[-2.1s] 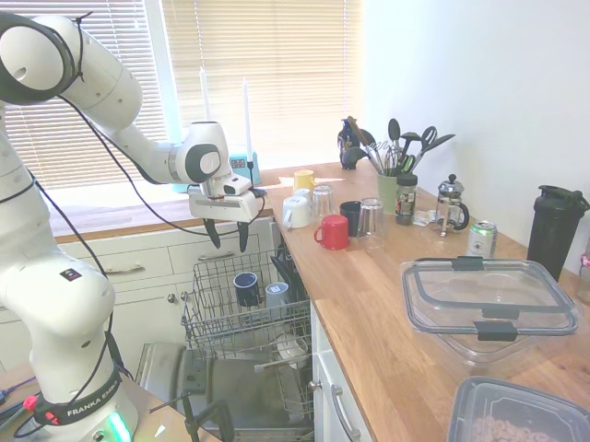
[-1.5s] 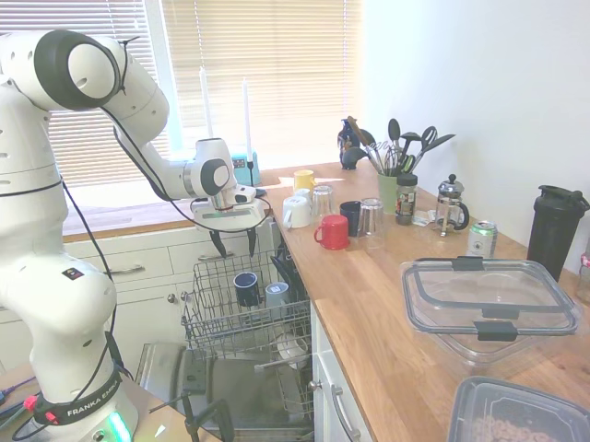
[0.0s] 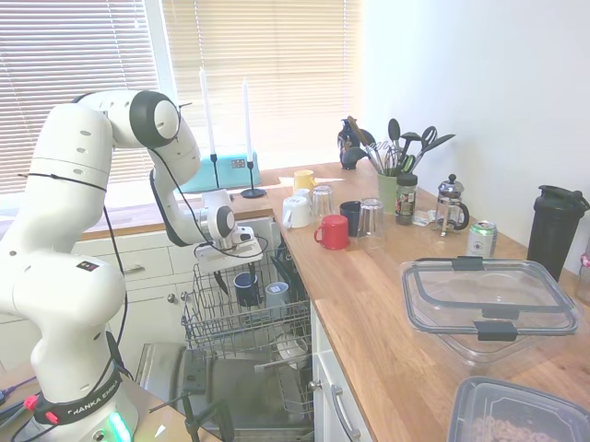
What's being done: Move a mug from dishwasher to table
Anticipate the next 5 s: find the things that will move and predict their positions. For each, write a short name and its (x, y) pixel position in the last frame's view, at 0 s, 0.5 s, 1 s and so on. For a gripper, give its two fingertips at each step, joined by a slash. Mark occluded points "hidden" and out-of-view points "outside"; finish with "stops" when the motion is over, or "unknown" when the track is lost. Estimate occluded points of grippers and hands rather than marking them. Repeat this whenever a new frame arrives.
gripper: (253, 285)/(229, 292) (256, 288)/(233, 296) (253, 292)/(230, 299) (254, 289)/(232, 297) (260, 288)/(238, 296) (261, 290)/(239, 298) (256, 295)/(234, 302) (255, 293)/(232, 299) (259, 302)/(237, 307) (258, 298)/(241, 302) (253, 301)/(244, 303)

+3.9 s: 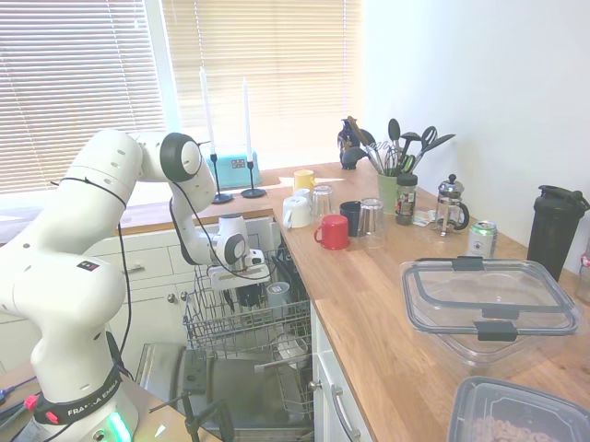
dark blue mug: (248, 289) (247, 289) (246, 289) (245, 288) (245, 288) (242, 281) (239, 275) (236, 270) (234, 259) (230, 241) (221, 221)
gripper: (258, 303)/(235, 308) (260, 298)/(238, 303) (254, 300)/(243, 303) (250, 302)/(247, 303) (250, 301)/(247, 301) (246, 291)/(243, 292) (242, 285)/(240, 286) (238, 279)/(235, 279) (235, 268)/(232, 269) (233, 245)/(230, 246) (222, 224)/(219, 225)

